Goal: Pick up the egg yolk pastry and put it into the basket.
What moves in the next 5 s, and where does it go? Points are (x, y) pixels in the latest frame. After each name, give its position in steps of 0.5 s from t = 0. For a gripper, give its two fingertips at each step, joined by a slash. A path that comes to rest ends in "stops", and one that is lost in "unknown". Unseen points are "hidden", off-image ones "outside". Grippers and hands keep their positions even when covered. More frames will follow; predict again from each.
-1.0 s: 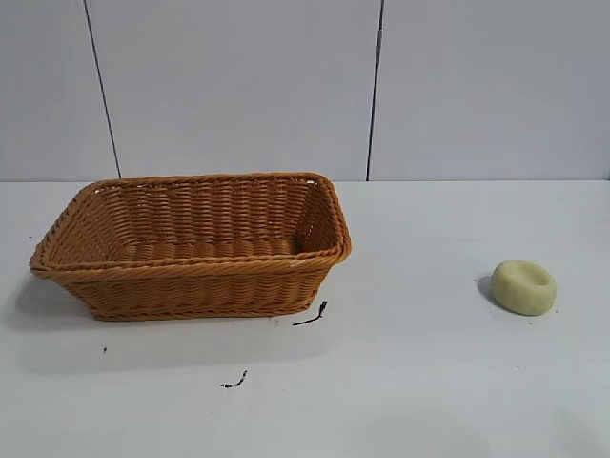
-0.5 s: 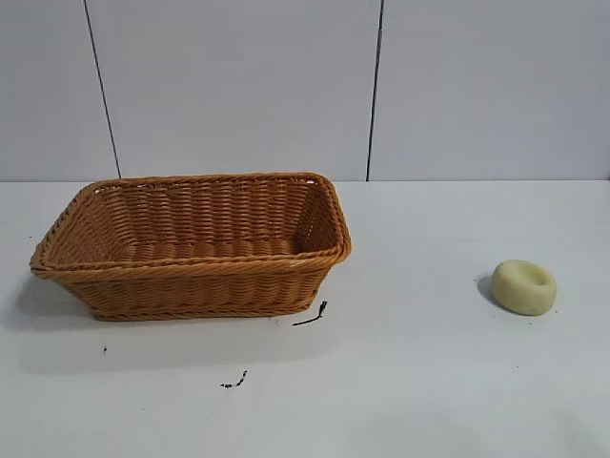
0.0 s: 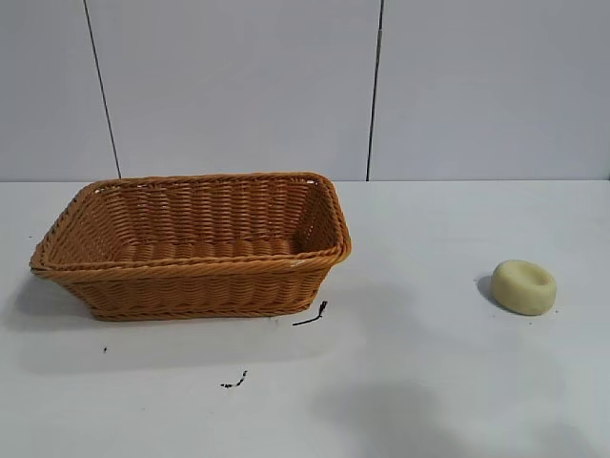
pale yellow egg yolk pastry: (523, 287) (523, 287) (523, 287) (523, 287) (525, 271) (528, 236) (531, 129) (408, 84) (240, 140) (223, 227) (219, 249)
robot's right gripper: outside outside (520, 196)/(578, 194) (497, 270)/(549, 265) (497, 294)/(535, 291) (515, 285)/(522, 284) (521, 129)/(528, 129) (381, 93)/(388, 93) (218, 164)/(225, 163) (212, 238)/(224, 235) (200, 164)/(252, 155)

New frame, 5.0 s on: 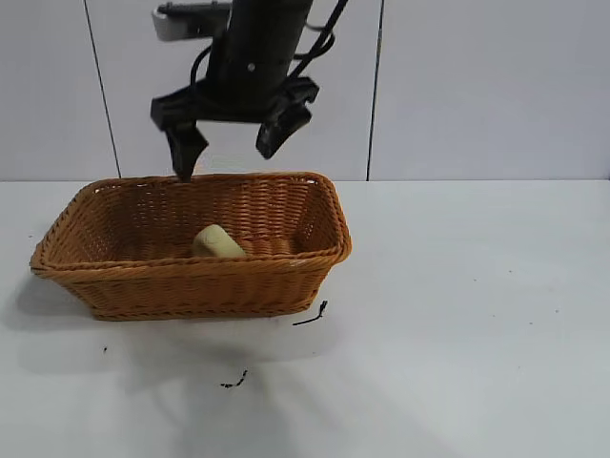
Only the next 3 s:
robot's right gripper: (200, 164)/(252, 155) (361, 104)/(408, 102) (494, 118)/(545, 119) (530, 115)/(585, 118) outside outside outside

